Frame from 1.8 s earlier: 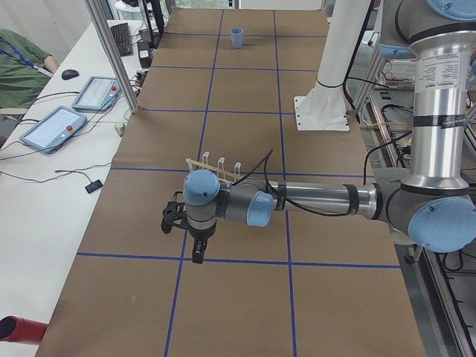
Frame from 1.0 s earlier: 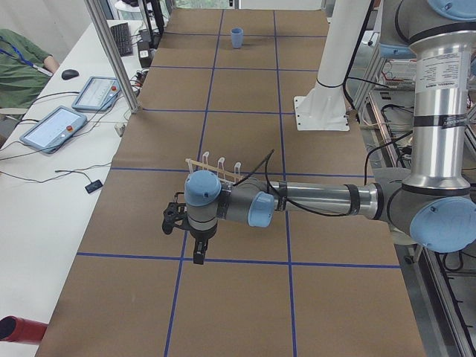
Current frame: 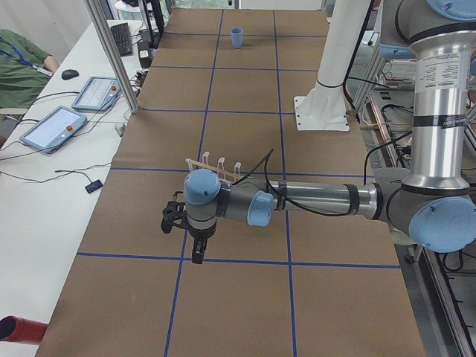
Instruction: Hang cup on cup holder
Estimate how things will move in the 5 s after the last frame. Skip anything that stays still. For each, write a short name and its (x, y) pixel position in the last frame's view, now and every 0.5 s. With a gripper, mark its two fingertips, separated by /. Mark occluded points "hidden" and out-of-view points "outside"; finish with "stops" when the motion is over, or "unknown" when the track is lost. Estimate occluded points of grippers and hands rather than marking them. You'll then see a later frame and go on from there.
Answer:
robot's left gripper: (199, 259)/(205, 233) (198, 260)/(204, 234) (195, 258)/(201, 232) (196, 260)/(202, 235) (196, 260)/(203, 234) (196, 260)/(203, 235) (196, 261)/(203, 235) (196, 262)/(203, 236) (196, 262)/(202, 236) (196, 261)/(202, 235) (186, 247)/(192, 222)
robot's right gripper: (229, 5)/outside (224, 2)/outside (223, 5)/outside (231, 17)/(229, 12) (236, 23)/(234, 19) (238, 27)/(236, 22) (238, 29)/(236, 24) (238, 33)/(236, 27) (238, 34)/(236, 29) (235, 33)/(235, 33) (232, 30)/(232, 30)

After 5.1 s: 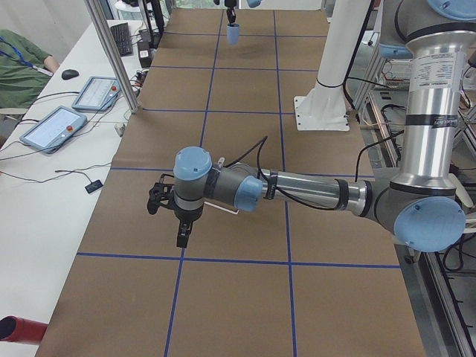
light blue cup: (233, 34) (229, 32) (226, 30) (231, 27) (236, 24) (240, 20) (242, 15) (245, 14) (248, 15) (252, 16) (256, 16)
robot's left gripper: (183, 244)/(189, 219) (168, 215)/(177, 191) (172, 167)/(177, 143) (182, 126)/(183, 102) (202, 88)/(199, 66) (227, 65)/(221, 45) (238, 48)/(230, 29) (245, 40)/(236, 21) (251, 36)/(243, 18) (255, 33)/(247, 14) (255, 33)/(248, 14)
robot's right gripper: (231, 29)/(231, 29) (225, 26)/(225, 26) (227, 28)/(227, 29) (234, 30)/(234, 30) (239, 27)/(239, 28) (239, 22)/(239, 22) (243, 21)/(243, 22) (245, 21)/(245, 22) (249, 22)/(249, 23) (255, 24)/(255, 25) (259, 25)/(260, 26)

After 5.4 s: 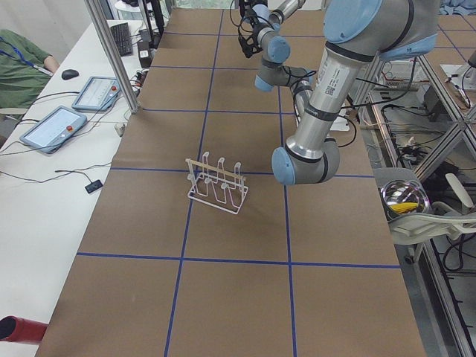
light blue cup: (259, 16) (259, 16) (259, 16) (259, 15) (258, 15) (258, 15) (247, 22) (225, 37) (207, 54) (193, 72) (189, 87)
robot's left gripper: (255, 33)/(248, 14) (256, 34)/(248, 15) (256, 34)/(249, 15) (257, 34)/(250, 15) (263, 30)/(258, 16) (266, 30)/(261, 15) (253, 30)/(248, 15) (232, 46)/(227, 31) (212, 66)/(207, 50) (194, 81)/(191, 64) (187, 94)/(185, 78)
robot's right gripper: (260, 25)/(260, 26) (260, 25)/(260, 25) (259, 24)/(259, 25) (259, 24)/(259, 25) (257, 21)/(257, 27) (256, 14)/(257, 32) (251, 19)/(252, 35) (230, 17)/(230, 29) (212, 19)/(209, 23) (210, 13)/(205, 9) (218, 10)/(215, 4)

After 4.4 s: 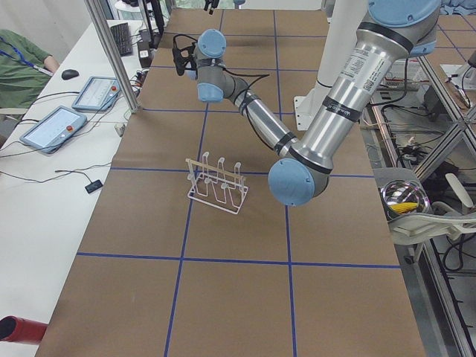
light blue cup: (193, 68) (189, 84) (186, 99) (192, 112) (198, 125) (203, 138) (204, 141) (206, 145) (206, 150) (207, 155) (207, 160)
robot's left gripper: (198, 78)/(194, 61) (187, 92)/(185, 76) (186, 104)/(186, 89) (187, 120)/(188, 106) (193, 134)/(195, 122) (199, 138)/(202, 127) (202, 142)/(204, 131) (201, 146)/(203, 135) (202, 150)/(204, 139) (203, 155)/(205, 145) (202, 156)/(206, 143)
robot's right gripper: (209, 14)/(205, 11) (216, 10)/(213, 4) (224, 8)/(224, 1) (232, 5)/outside stops

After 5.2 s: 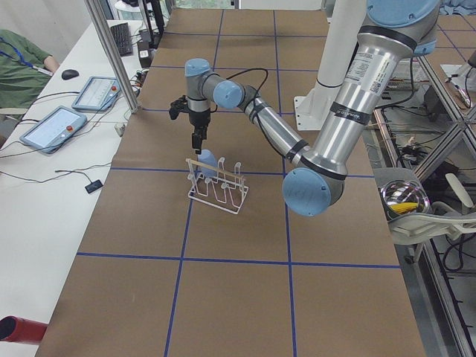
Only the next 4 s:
robot's left gripper: (199, 154)/(204, 141) (184, 167)/(191, 151) (190, 207)/(199, 189) (197, 232)/(203, 207) (201, 246)/(205, 220) (208, 253)/(210, 226) (210, 255)/(211, 228) stops

